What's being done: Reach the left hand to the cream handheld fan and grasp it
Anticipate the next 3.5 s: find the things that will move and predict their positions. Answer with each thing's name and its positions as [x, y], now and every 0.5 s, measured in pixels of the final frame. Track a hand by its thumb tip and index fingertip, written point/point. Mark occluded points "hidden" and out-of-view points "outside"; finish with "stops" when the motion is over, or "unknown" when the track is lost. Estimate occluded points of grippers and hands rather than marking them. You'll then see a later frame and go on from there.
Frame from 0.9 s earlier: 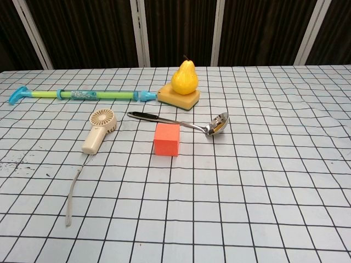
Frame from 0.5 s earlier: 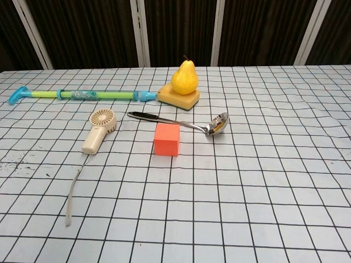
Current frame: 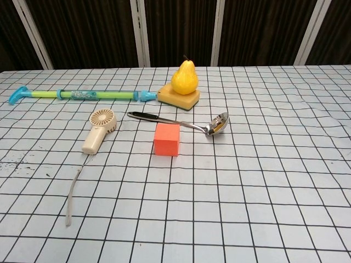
left robot hand: outside [42, 127]/[66, 91] [65, 140]/[86, 111] [74, 147]/[93, 122] [77, 149]/[95, 125] [77, 149]/[96, 126] stops

